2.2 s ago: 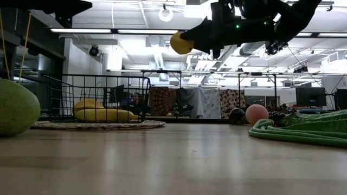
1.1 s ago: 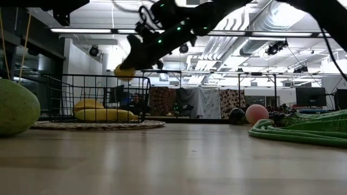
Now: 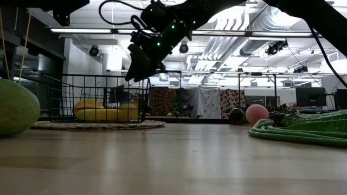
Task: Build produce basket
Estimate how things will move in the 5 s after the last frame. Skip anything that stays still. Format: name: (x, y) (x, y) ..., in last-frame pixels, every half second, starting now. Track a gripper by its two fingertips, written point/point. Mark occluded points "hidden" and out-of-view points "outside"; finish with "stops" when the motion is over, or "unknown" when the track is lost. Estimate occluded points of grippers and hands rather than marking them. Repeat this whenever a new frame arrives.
yellow pear: (127, 113) (120, 114) (118, 114) stops
robot's right gripper: (127, 79)/(135, 81) (140, 69)/(147, 71) (177, 27)/(181, 37) (185, 29)/(191, 39) (185, 31)/(191, 40) (185, 31)/(191, 40) (185, 31)/(191, 41) (185, 31)/(191, 41) (197, 60)/(208, 65) (220, 75)/(234, 75) (236, 94)/(252, 94)

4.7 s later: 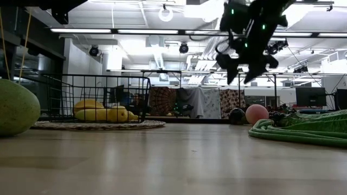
pink peach: (257, 115) (257, 115) (257, 115) (258, 115) (259, 115) (258, 103) (253, 88) (248, 77) (245, 76) (236, 73) (235, 73)
robot's right gripper: (229, 84)/(244, 83) (242, 95)/(257, 94) (248, 108)/(263, 105) (249, 112)/(264, 109) (250, 110)/(261, 107) (249, 98)/(260, 96) (243, 77)/(255, 76) (240, 69)/(251, 69) (237, 67)/(248, 68) (229, 64)/(239, 65) (228, 64)/(238, 65)

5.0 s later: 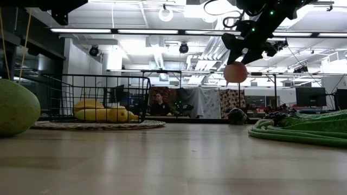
pink peach: (235, 73) (219, 65) (184, 45) (149, 33) (141, 55) (134, 76) (131, 94) (132, 108) stops
robot's right gripper: (228, 64)/(238, 65) (210, 53)/(218, 58) (183, 33)/(187, 42) (151, 19)/(155, 29) (126, 42)/(132, 49) (126, 65)/(132, 69) (126, 72)/(135, 77) (128, 63)/(136, 67) (171, 38)/(177, 46) (189, 38)/(197, 47) (189, 40)/(197, 49)

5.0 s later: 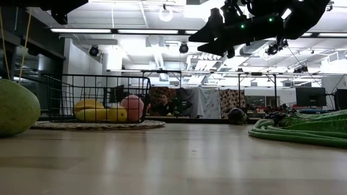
dark purple mangosteen: (237, 116) (237, 116) (237, 116) (237, 116) (237, 116) (238, 116) (239, 115) (230, 102) (192, 64) (144, 58) (129, 69)
robot's left gripper: outside (92, 5)/outside (96, 5)/outside stops
robot's right gripper: (189, 40)/(197, 49) (189, 41)/(197, 50) (190, 45)/(198, 54) (221, 77)/(236, 77) (228, 103)/(244, 102) (229, 114)/(244, 114) (230, 116)/(245, 115) (225, 101)/(235, 100) (185, 56)/(192, 63) (139, 46)/(145, 54) (125, 63)/(132, 69)

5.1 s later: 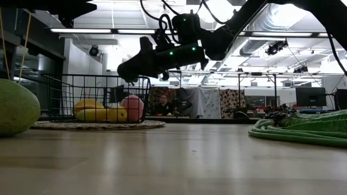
dark purple mangosteen: (128, 72) (128, 86) (133, 104) stops
robot's left gripper: (97, 7)/outside (97, 7)/outside (97, 9)/(94, 2) (97, 7)/outside (97, 7)/outside (97, 7)/outside (101, 11)/(98, 3) (109, 18)/(105, 6) (111, 20)/(106, 4) (104, 17)/outside (4, 64)/outside
robot's right gripper: (125, 65)/(132, 70) (127, 65)/(137, 71) (152, 55)/(160, 60) (184, 24)/(188, 37) (182, 31)/(187, 43) (182, 31)/(187, 44) (182, 33)/(188, 45) (182, 33)/(188, 45) (183, 37)/(188, 49) stops

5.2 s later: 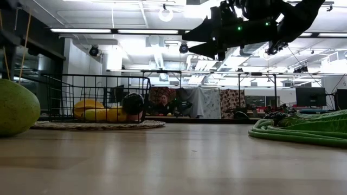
green mango: (8, 108) (9, 108) (9, 108) (10, 108) (10, 108) (11, 108) (11, 108) (11, 108) (11, 108) (15, 108) (18, 108)
robot's right gripper: (183, 38)/(189, 50) (183, 41)/(190, 52) (183, 41)/(190, 52) (183, 43)/(190, 53) (184, 43)/(190, 54) (184, 44)/(190, 54) (184, 44)/(190, 54) (184, 44)/(190, 55) (184, 44)/(190, 55) (184, 47)/(191, 57) (184, 48)/(191, 58)

